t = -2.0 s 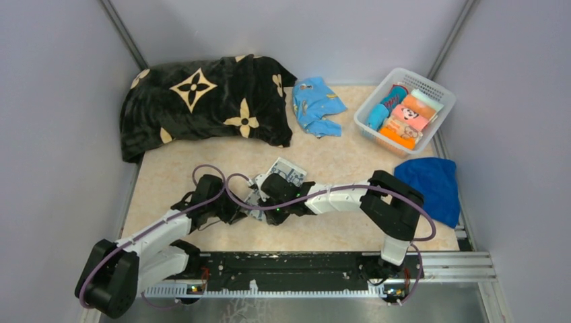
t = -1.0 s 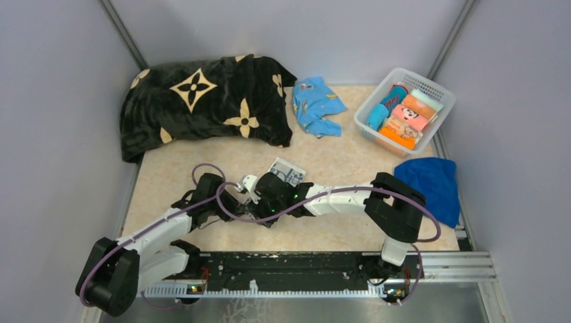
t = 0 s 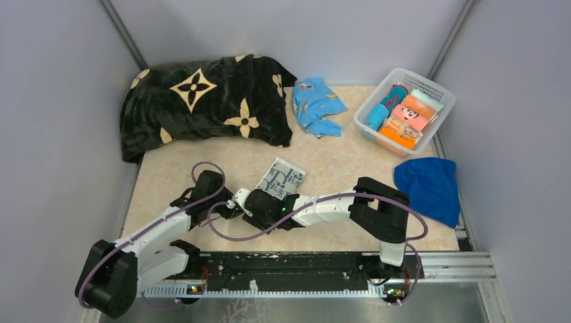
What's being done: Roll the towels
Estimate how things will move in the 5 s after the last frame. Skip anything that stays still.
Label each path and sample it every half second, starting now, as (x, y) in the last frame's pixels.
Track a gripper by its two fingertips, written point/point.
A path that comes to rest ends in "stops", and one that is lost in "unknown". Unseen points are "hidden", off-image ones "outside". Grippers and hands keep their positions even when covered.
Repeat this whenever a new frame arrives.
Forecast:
robot's left gripper: (249, 206)/(249, 205) (245, 203)/(246, 201) (238, 202)/(246, 192) (238, 214)/(248, 204) (241, 217)/(250, 207) (247, 218)/(254, 210) (248, 216)/(255, 208) stops

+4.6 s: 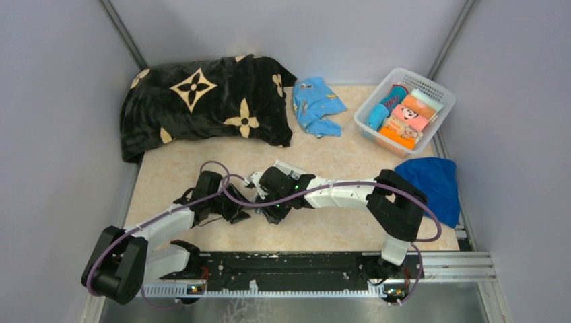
robot's left gripper: (250, 215)/(256, 207) (251, 213)/(257, 205) (253, 212)/(258, 205) (253, 211)/(258, 205) (247, 209)/(256, 200) (234, 212)/(247, 200) (242, 212)/(253, 201) (247, 210)/(252, 204) stops
robot's right gripper: (269, 221)/(274, 214) (271, 220)/(276, 213) (272, 221)/(277, 212) (276, 215)/(280, 207) (273, 214)/(274, 213) (267, 218)/(268, 218) (269, 216)/(269, 216) (269, 215)/(270, 215) (267, 207)/(272, 201) (261, 213)/(265, 201) (268, 218)/(271, 209)

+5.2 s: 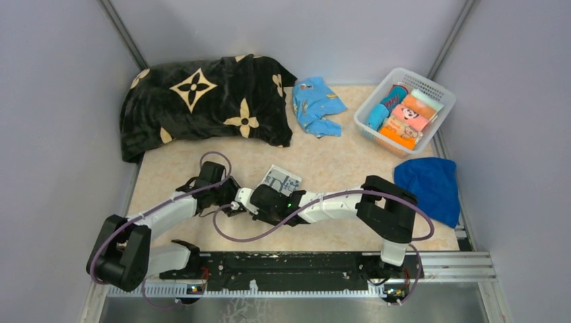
robot's left gripper: (245, 209)/(253, 201) (238, 207)/(250, 195) (247, 208)/(256, 198) (249, 207)/(257, 198) (250, 206)/(257, 197) (250, 206)/(257, 197) (249, 205)/(257, 195) (239, 202)/(251, 189) (241, 206)/(253, 194) (248, 205)/(257, 195) (250, 203)/(258, 195)
robot's right gripper: (268, 216)/(269, 213) (264, 211)/(265, 210) (270, 210)/(271, 210) (271, 206)/(275, 206) (269, 206)/(274, 199) (272, 214)/(277, 204) (275, 209)/(280, 200) (269, 212)/(271, 208) (268, 213)/(271, 212) (270, 212)/(272, 211) (273, 205)/(281, 198)

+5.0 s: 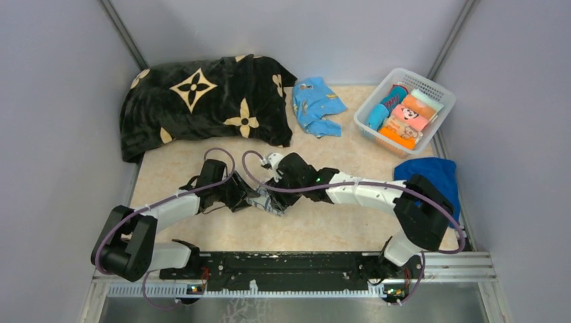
robot's left gripper: (250, 203)/(258, 195) (249, 203)/(257, 195) (249, 202)/(258, 193) (236, 201)/(250, 189) (243, 207)/(255, 195) (249, 205)/(257, 196) (249, 205)/(257, 196) (249, 204)/(257, 196) (247, 204)/(258, 193) (241, 205)/(254, 192) (249, 200)/(257, 192)
robot's right gripper: (272, 205)/(281, 197) (271, 214)/(276, 202) (276, 210)/(279, 201) (272, 208)/(274, 205) (264, 215)/(267, 214) (266, 213)/(273, 210) (267, 213)/(275, 199) (261, 218)/(266, 203) (266, 213)/(269, 202) stops

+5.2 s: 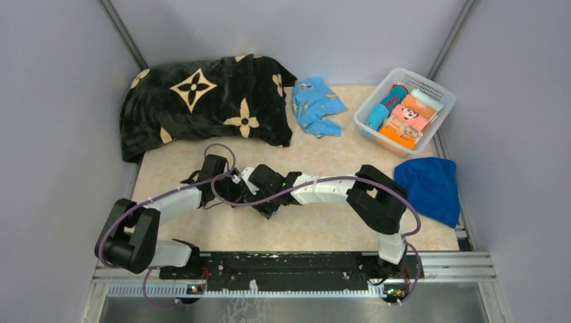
grey and white patterned towel: (260, 203) (261, 200) (286, 201) hidden hidden (393, 99) (393, 98) (393, 96) stops
robot's left gripper: (250, 200)/(258, 192) (250, 200)/(258, 191) (230, 184)/(244, 171) (205, 150)/(224, 140) (200, 150)/(221, 143) (200, 154)/(222, 148) (200, 156)/(222, 149) (201, 158)/(222, 151) (202, 160)/(223, 152) stops
robot's right gripper: (262, 214)/(270, 202) (264, 209)/(268, 202) (285, 211)/(289, 207) (330, 159)/(335, 156) (400, 87)/(406, 86) (398, 101)/(403, 103) (389, 101)/(394, 103) (388, 102)/(392, 104) (384, 99)/(397, 105) (387, 91)/(406, 99) (407, 136)/(424, 150)

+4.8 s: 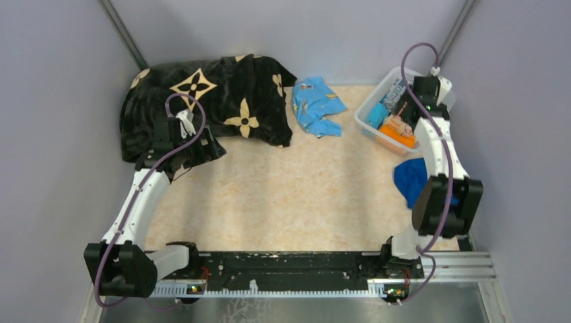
dark blue towel: (430, 189) (430, 189) (430, 189) (430, 189) (412, 188) (380, 186) (330, 187) (294, 186) (297, 183) stops
robot's left gripper: (204, 158)/(224, 151) (207, 158)/(227, 151) (209, 157)/(229, 152) (209, 157)/(229, 151) (210, 157)/(229, 151) (210, 156)/(230, 151) (217, 159)/(235, 154) (251, 177)/(268, 179) (241, 199)/(258, 197) (239, 202)/(247, 201) (245, 173)/(245, 173)
robot's right gripper: (400, 113)/(420, 125) (399, 171)/(413, 187) (376, 171)/(390, 183) (392, 180)/(406, 193) (407, 187)/(409, 189) (365, 184)/(366, 184) (265, 171)/(266, 171) (294, 173)/(305, 173) (324, 184)/(335, 185) stops

